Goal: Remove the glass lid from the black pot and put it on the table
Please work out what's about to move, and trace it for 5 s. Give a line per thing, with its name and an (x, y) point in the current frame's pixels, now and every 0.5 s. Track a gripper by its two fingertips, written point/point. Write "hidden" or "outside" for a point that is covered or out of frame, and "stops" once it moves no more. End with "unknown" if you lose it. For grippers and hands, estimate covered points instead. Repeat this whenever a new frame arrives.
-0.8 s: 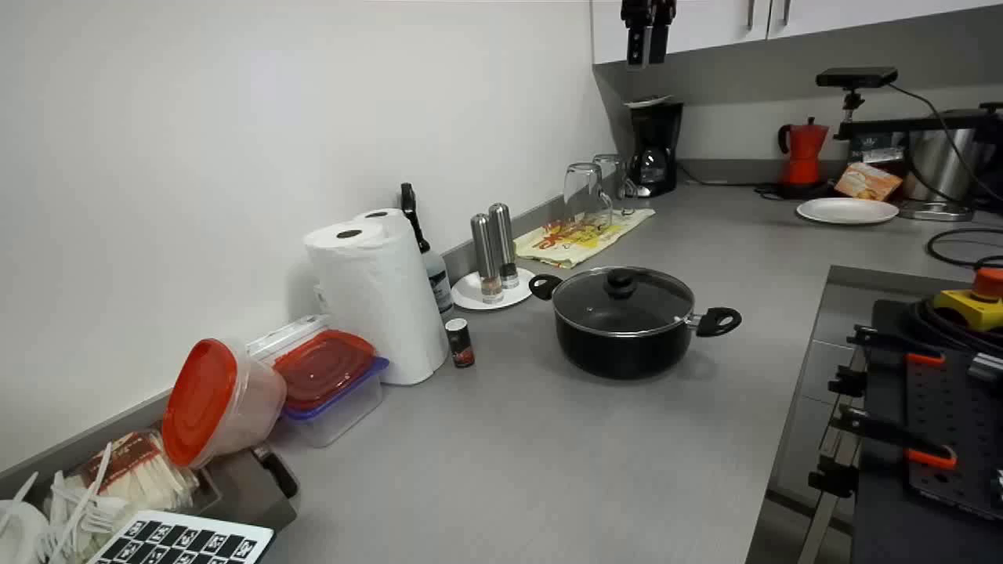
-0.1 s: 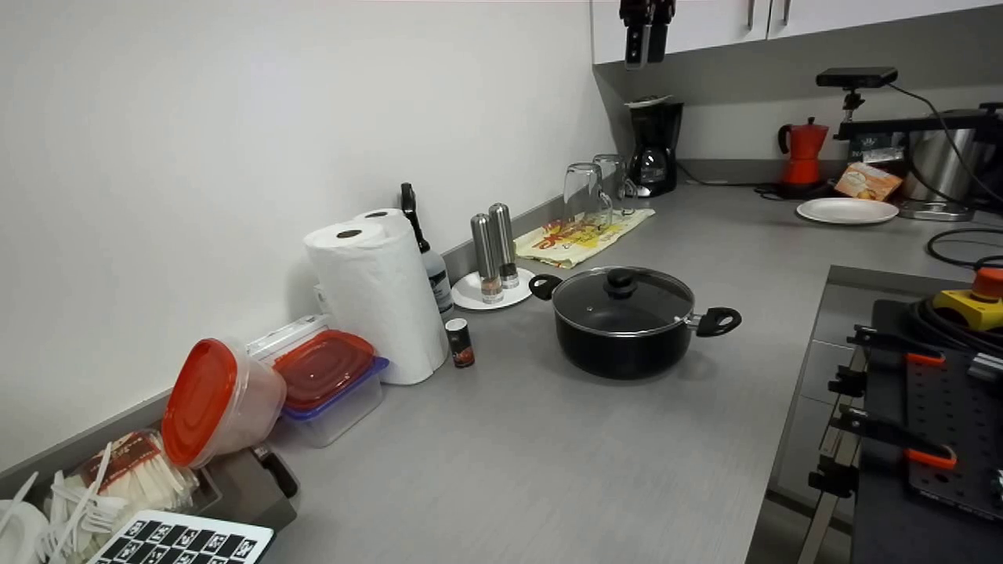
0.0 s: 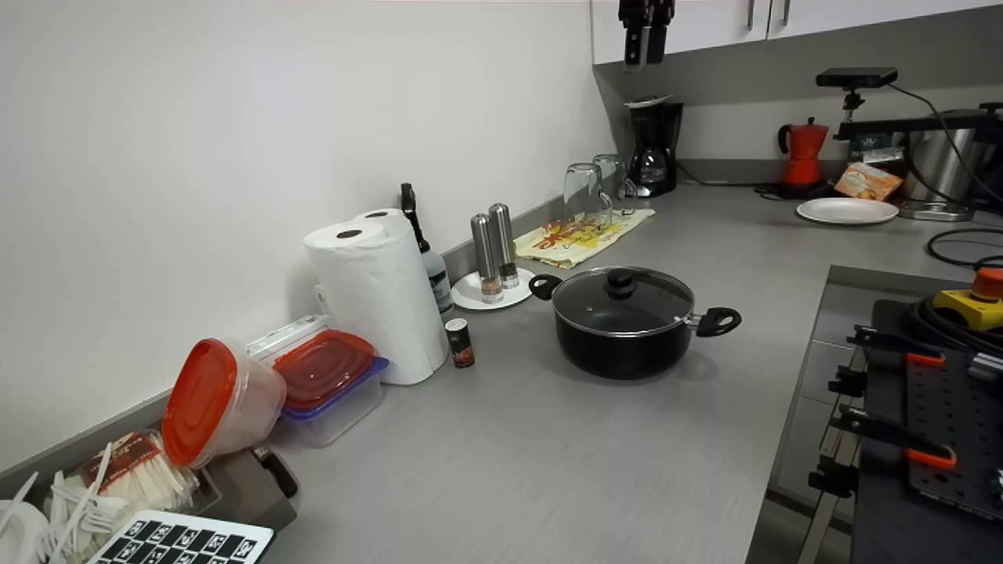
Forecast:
gripper: (652, 63)/(633, 71) (643, 114)/(617, 128) (643, 161)/(614, 180) (639, 182)/(607, 201) (639, 207)/(607, 227) (641, 219)/(608, 239) (628, 224)/(593, 242) (638, 231)/(604, 249) (650, 250)/(616, 270) (640, 255)/(607, 274) (636, 262)/(603, 281)

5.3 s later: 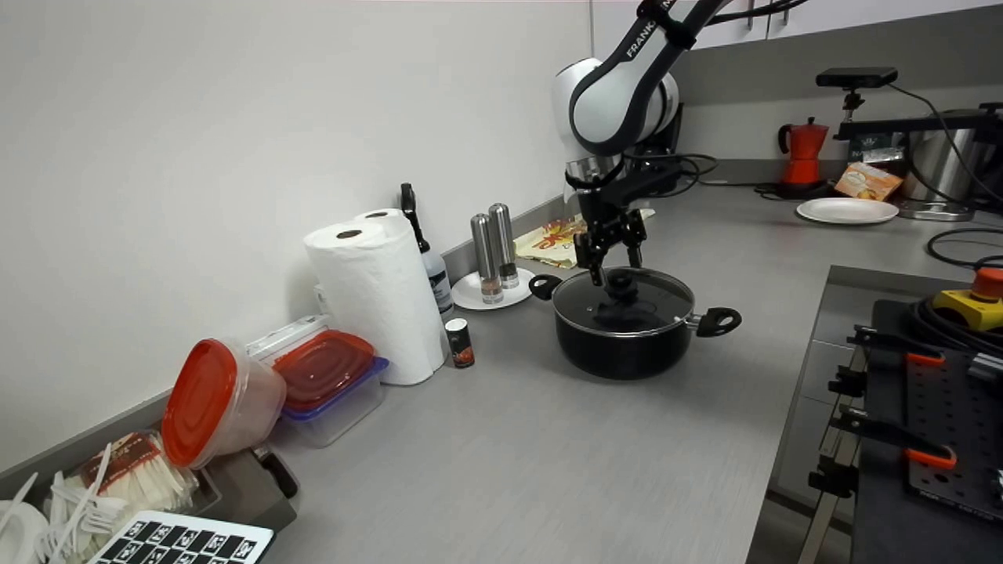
glass lid with black knob: (624, 299) (613, 290) (602, 281) (590, 273) (551, 287) (515, 305) (528, 384) (528, 423) (526, 455) (525, 482) (527, 484)
gripper: (635, 268)/(603, 288) (629, 278)/(611, 289) (628, 278)/(611, 289) (601, 247)/(582, 256) (564, 232)/(545, 241) (526, 268)/(507, 281) (532, 340)/(519, 364) (538, 395)/(528, 422) (533, 425)/(524, 456) (526, 439)/(517, 471) (530, 445)/(521, 477)

